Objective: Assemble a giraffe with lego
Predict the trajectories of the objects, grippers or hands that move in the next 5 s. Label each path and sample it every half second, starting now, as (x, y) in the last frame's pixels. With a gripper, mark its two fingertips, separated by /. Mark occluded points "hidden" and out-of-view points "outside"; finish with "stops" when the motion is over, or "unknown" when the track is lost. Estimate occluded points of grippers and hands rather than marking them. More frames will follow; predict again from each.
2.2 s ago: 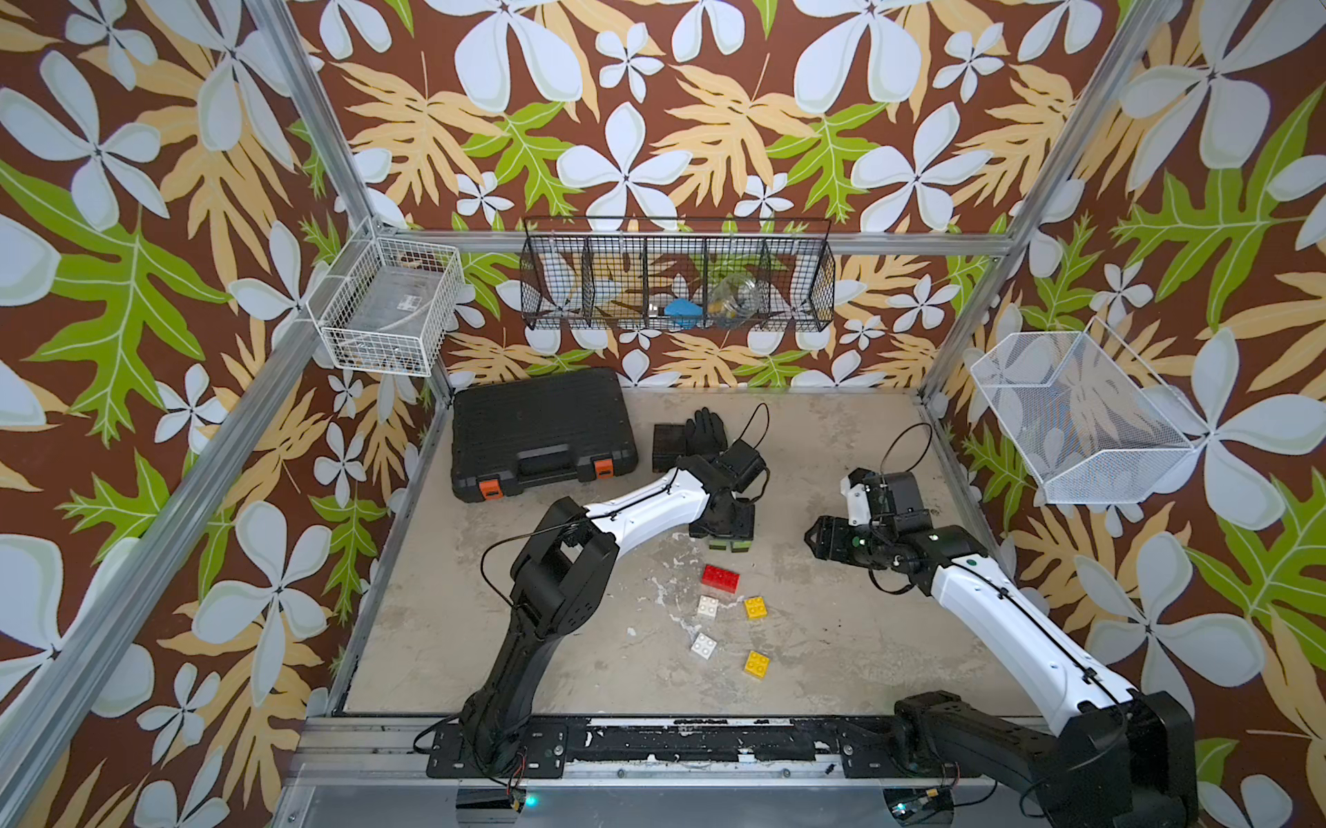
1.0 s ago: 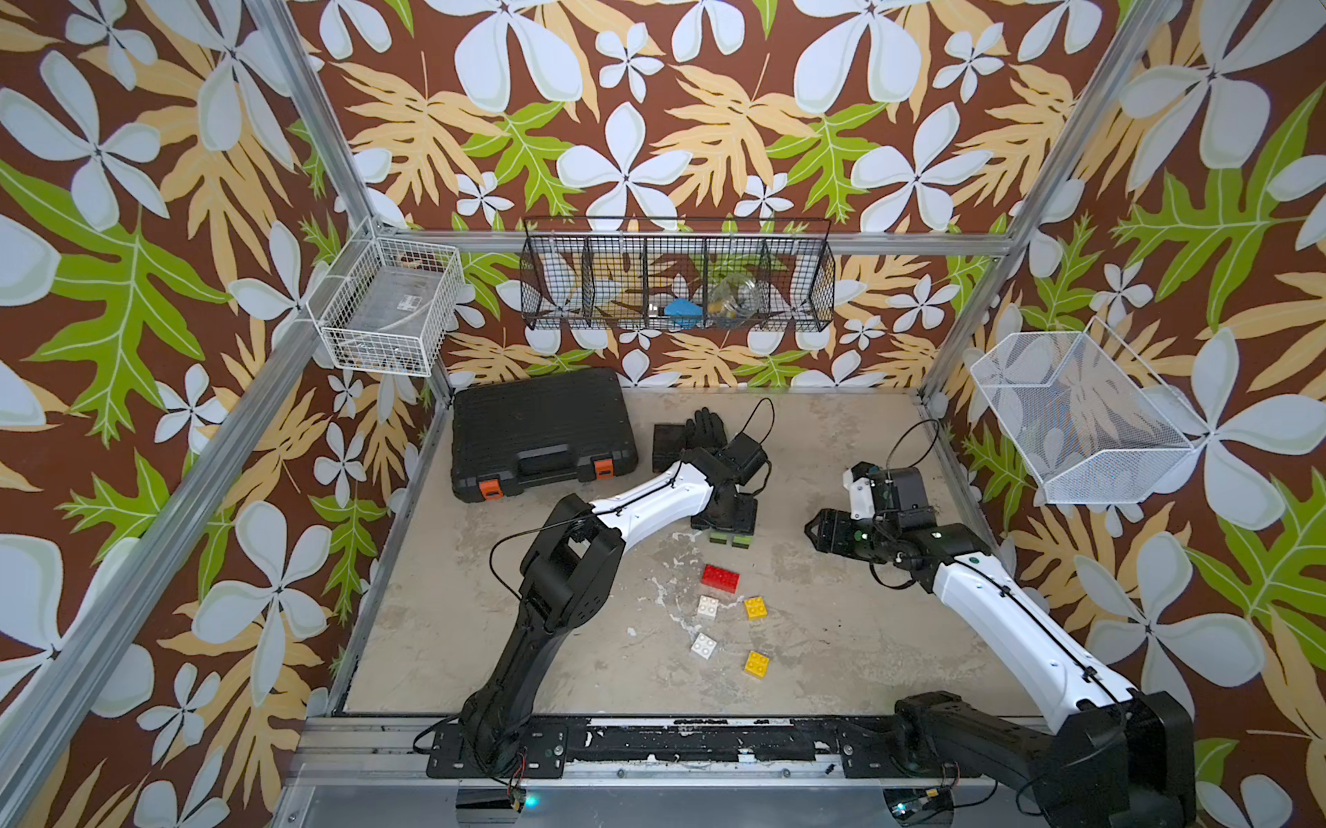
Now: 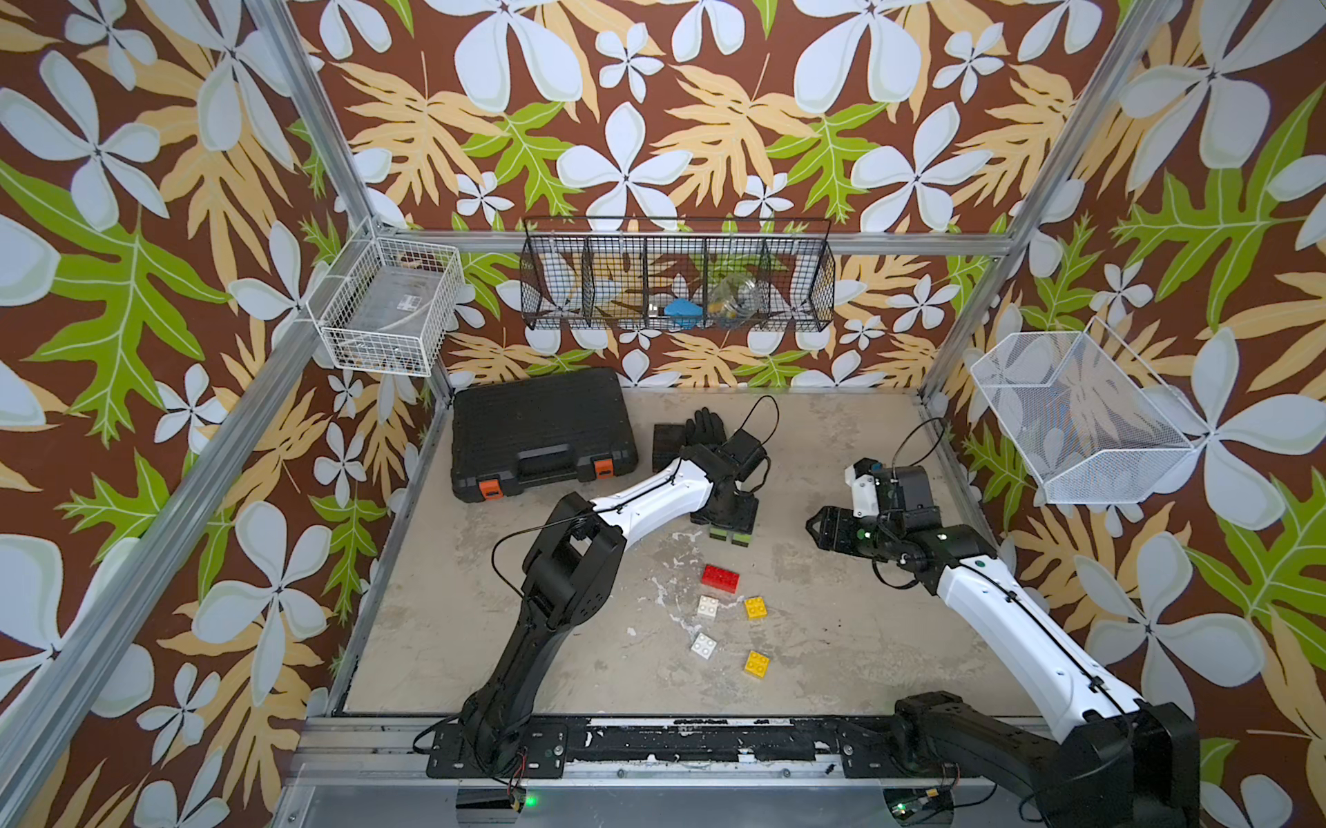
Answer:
robot's left gripper: (710, 525)/(743, 532) (706, 523)/(739, 532) (705, 524)/(738, 532) (687, 526)/(735, 537) (685, 516)/(736, 523) (668, 622)/(717, 638) (680, 633)/(725, 651) (685, 641)/(717, 656) (706, 625)/(724, 633) (703, 525)/(721, 529) (697, 517)/(713, 524)
robot's right gripper: (808, 525)/(839, 531) (808, 524)/(840, 531) (808, 524)/(839, 531) (809, 520)/(841, 526) (812, 524)/(846, 529) (796, 572)/(831, 576) (792, 570)/(827, 575) (797, 565)/(833, 567) stops

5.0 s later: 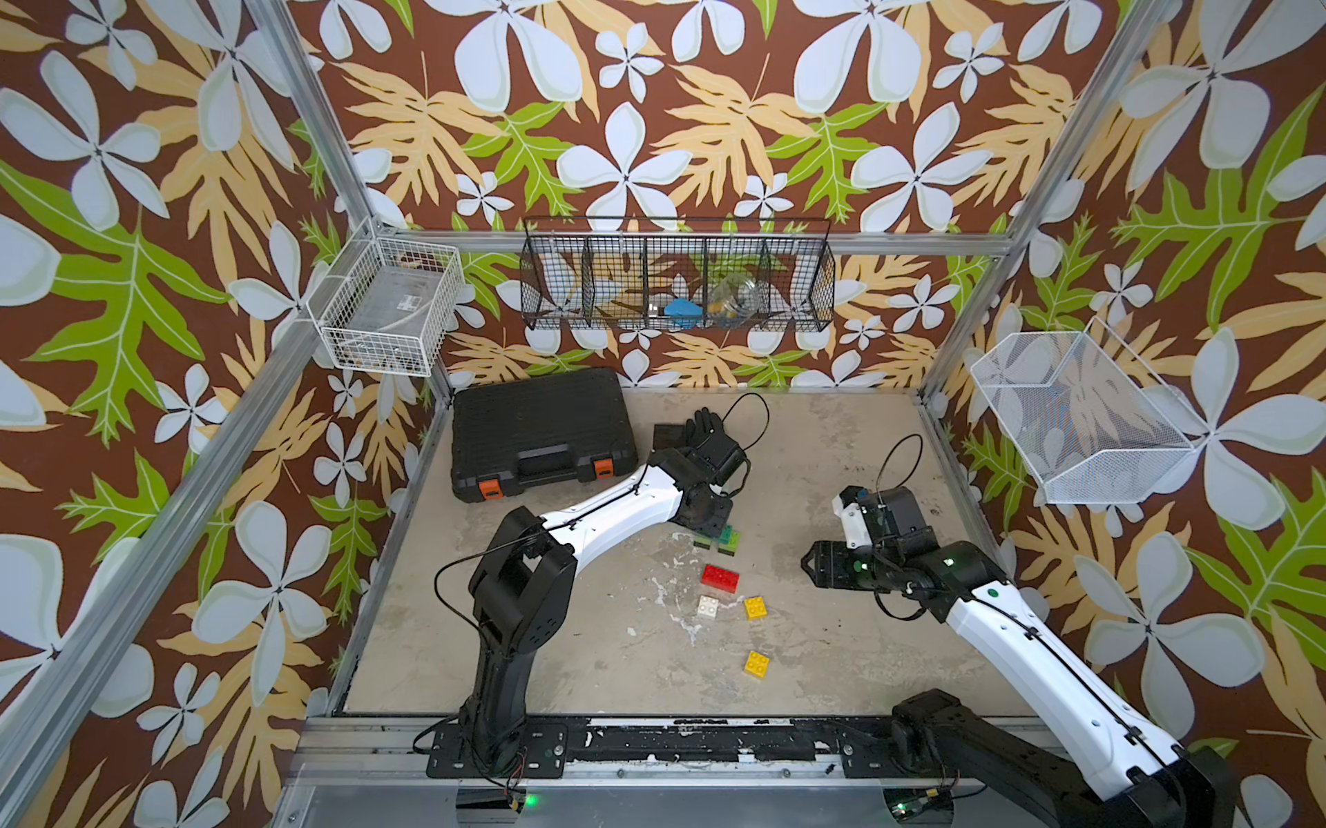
green and black lego assembly: (715, 538) (715, 538) (715, 538) (715, 538) (716, 540) (722, 546) (734, 553) stops
robot's left gripper: (697, 517)/(713, 524) (699, 516)/(715, 523) (700, 515)/(716, 522) (699, 518)/(715, 524) (700, 522)/(716, 528) (702, 527)/(718, 533) (717, 544)/(734, 547) (715, 546)/(744, 549) (712, 522)/(749, 526) (654, 579)/(695, 582) (648, 583)/(689, 588)
robot's right gripper: (802, 563)/(838, 566) (802, 561)/(838, 564) (806, 559)/(841, 563) (808, 560)/(844, 564) (812, 560)/(847, 564) (815, 559)/(850, 563) (813, 553)/(848, 558) (813, 553)/(848, 557) (809, 561)/(844, 562) (761, 620)/(796, 615) (743, 619)/(778, 615)

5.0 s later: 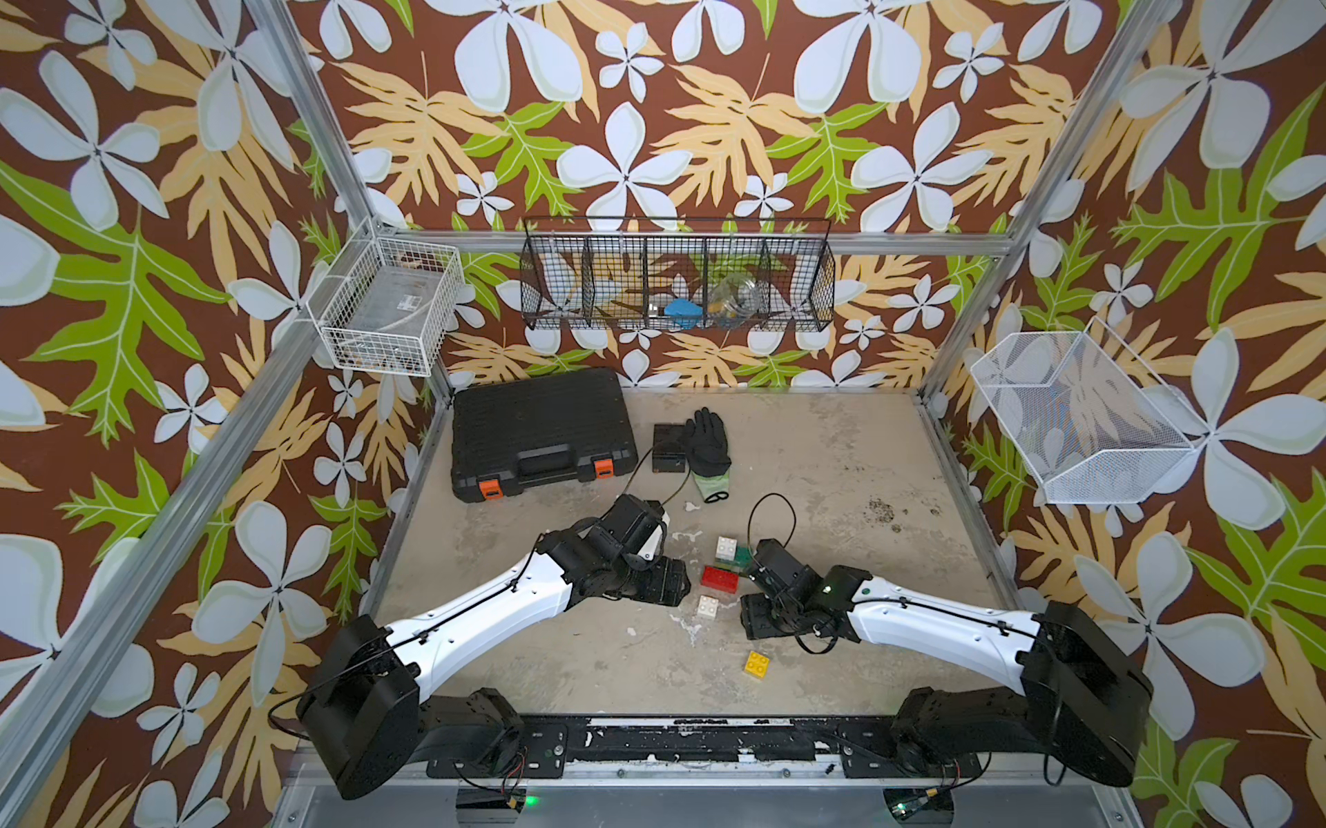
robot's left gripper: (648, 583)/(689, 588) (638, 581)/(678, 586) (638, 581)/(673, 586) stops
robot's right gripper: (743, 619)/(778, 615) (737, 612)/(765, 608) (749, 605)/(762, 603) (729, 542)/(748, 542) (716, 537)/(733, 539) stops

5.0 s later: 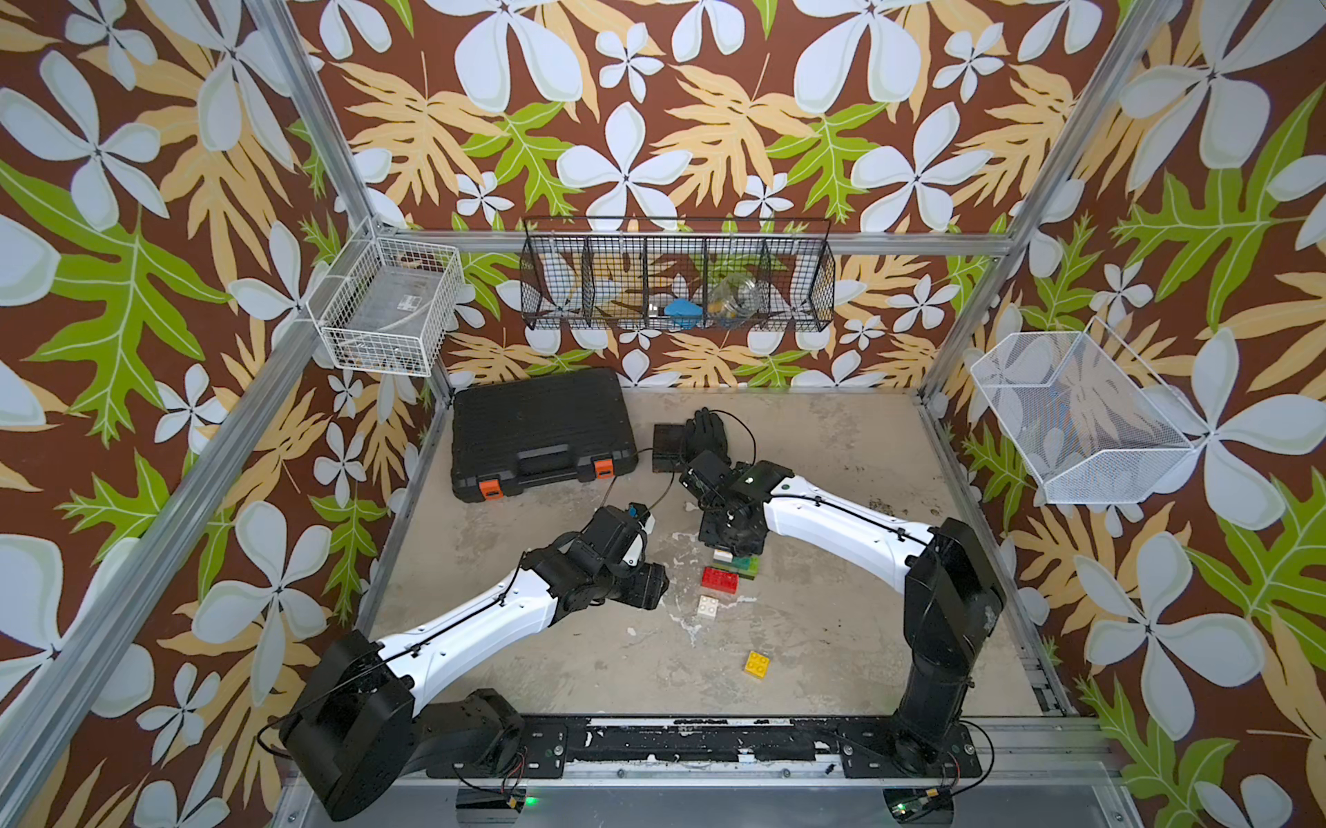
green and black lego assembly: (736, 563) (736, 563) (736, 564) (736, 565) (734, 564) (728, 560) (723, 556) (723, 541) stops
white lego brick: (723, 553) (723, 553) (723, 553) (723, 554) (723, 555) hidden hidden (719, 515) (721, 515) hidden hidden
robot's left gripper: (633, 575)/(667, 585) (634, 575)/(668, 586) (633, 575)/(667, 586) (632, 575)/(666, 586) (632, 576)/(665, 587) (632, 574)/(665, 586) (629, 564)/(673, 578) (624, 578)/(673, 586) (641, 560)/(689, 564) (691, 508)/(732, 516) (710, 491)/(748, 502)
robot's right gripper: (718, 540)/(736, 544) (716, 540)/(733, 544) (719, 543)/(736, 548) (713, 539)/(731, 544) (716, 544)/(734, 549) (718, 549)/(735, 554) (712, 534)/(732, 539) (718, 527)/(752, 534) (761, 532)/(792, 541) (789, 551)/(820, 563) (801, 549)/(832, 561)

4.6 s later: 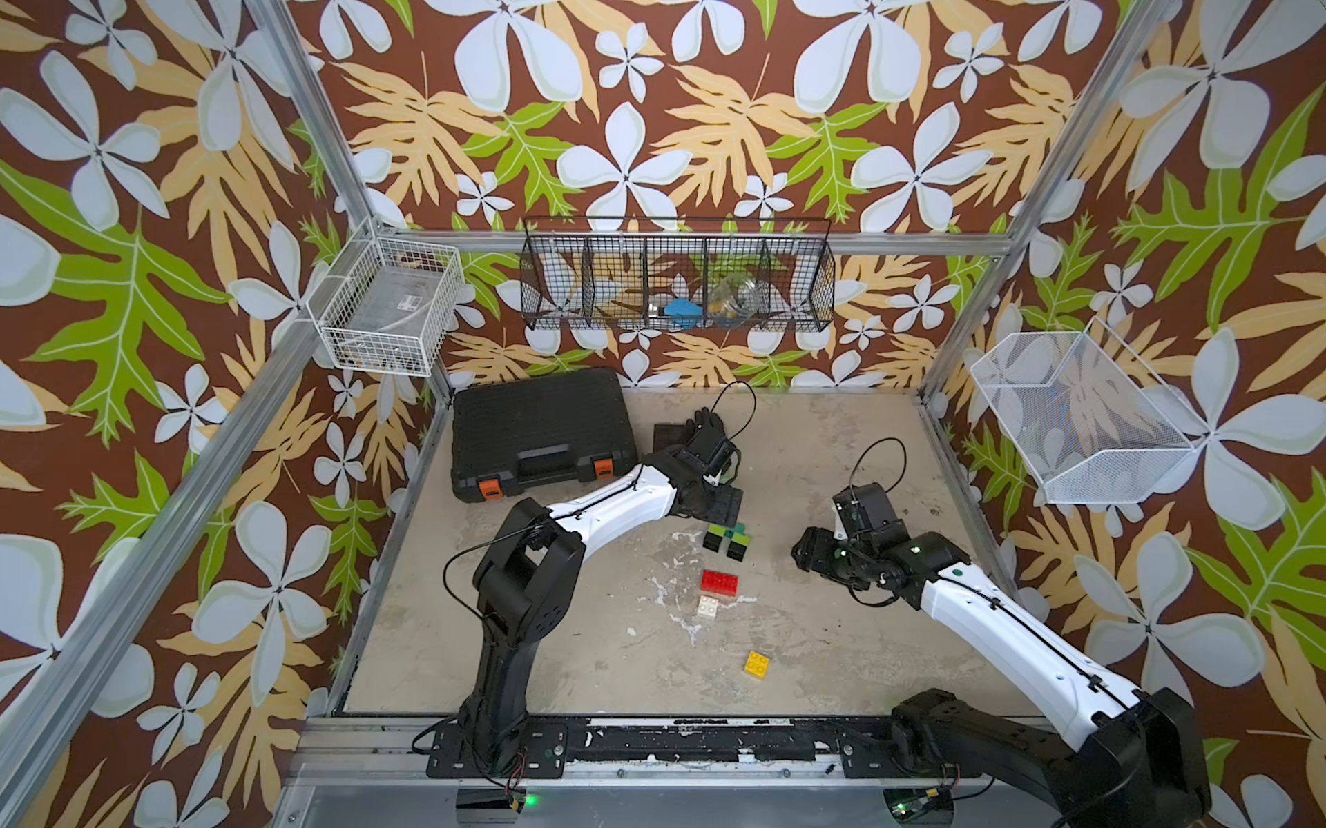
green and black lego assembly: (725, 536) (722, 537) (720, 538) (718, 538) (724, 530) (732, 528) (736, 532) (739, 533) (742, 534) (742, 534) (759, 530)
robot's left gripper: (696, 503)/(736, 513) (712, 491)/(748, 502) (715, 503)/(734, 509) (713, 504)/(728, 509) (713, 490)/(730, 494) (729, 485)/(745, 490) (737, 487)/(752, 493) (739, 487)/(754, 493) (742, 487)/(757, 493) (743, 488)/(758, 495) (729, 481)/(774, 500)
robot's right gripper: (793, 551)/(824, 564) (803, 547)/(834, 559) (806, 544)/(836, 557) (811, 548)/(840, 560) (798, 549)/(824, 560) (770, 514)/(785, 520) (753, 513)/(765, 518) stops

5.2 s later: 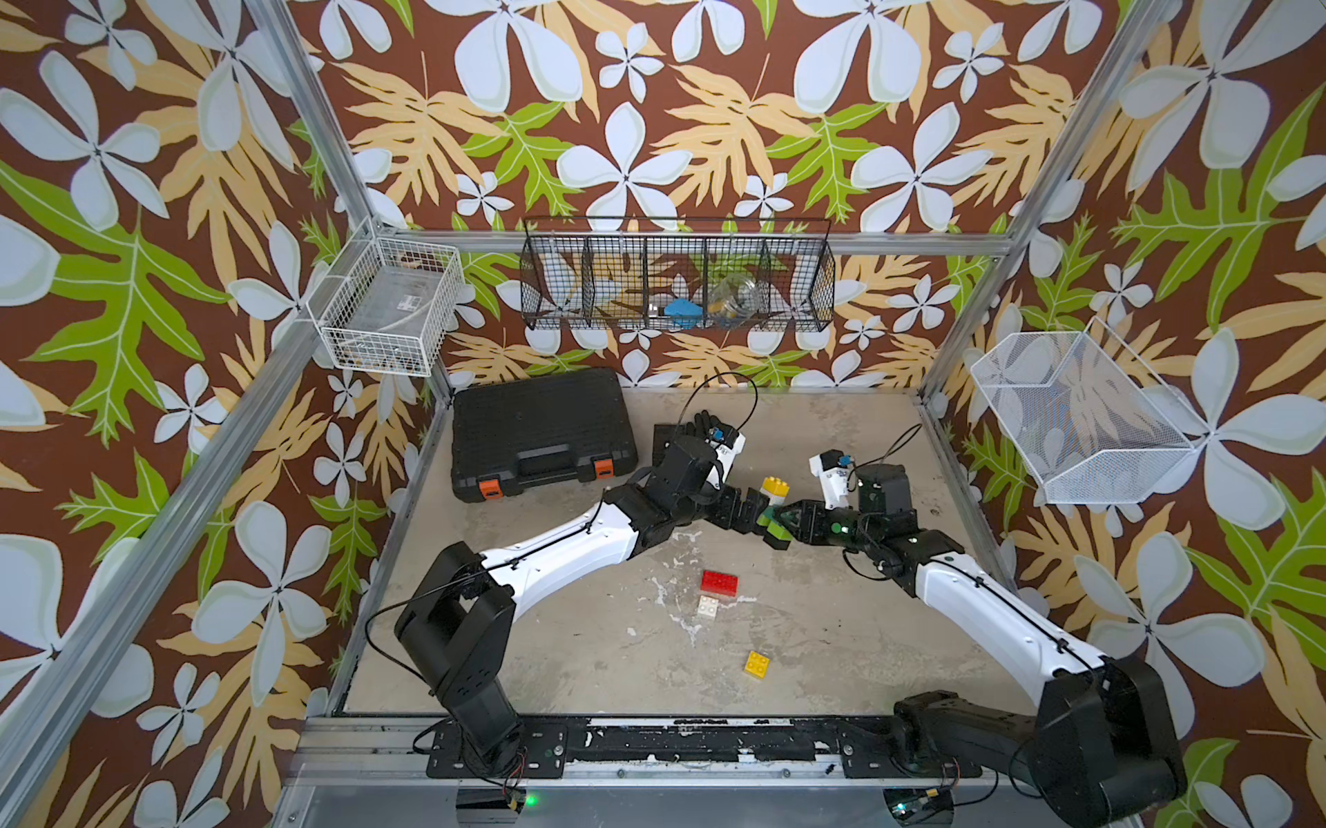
green and black lego assembly: (775, 526) (782, 561) (780, 586) (777, 597) stops
white lego brick: (773, 499) (783, 540) (780, 566) (774, 576) stops
yellow lego brick: (775, 486) (787, 528) (783, 554) (777, 565) stops
robot's left gripper: (722, 482)/(767, 501) (698, 507)/(742, 520) (693, 508)/(737, 518) (693, 508)/(738, 518) (688, 511)/(736, 521) (685, 586)/(736, 599) (695, 600)/(734, 610) (707, 604)/(720, 607) (708, 580)/(727, 584) (721, 554)/(740, 558) (712, 551)/(731, 555)
robot's right gripper: (774, 513)/(786, 514) (795, 563)/(811, 560) (771, 585)/(788, 581) (767, 599)/(784, 594) (767, 605)/(803, 597) (784, 569)/(837, 572) (810, 567)/(865, 573) (820, 571)/(873, 579) (815, 575)/(867, 585) (810, 602)/(858, 617) (791, 593)/(836, 606)

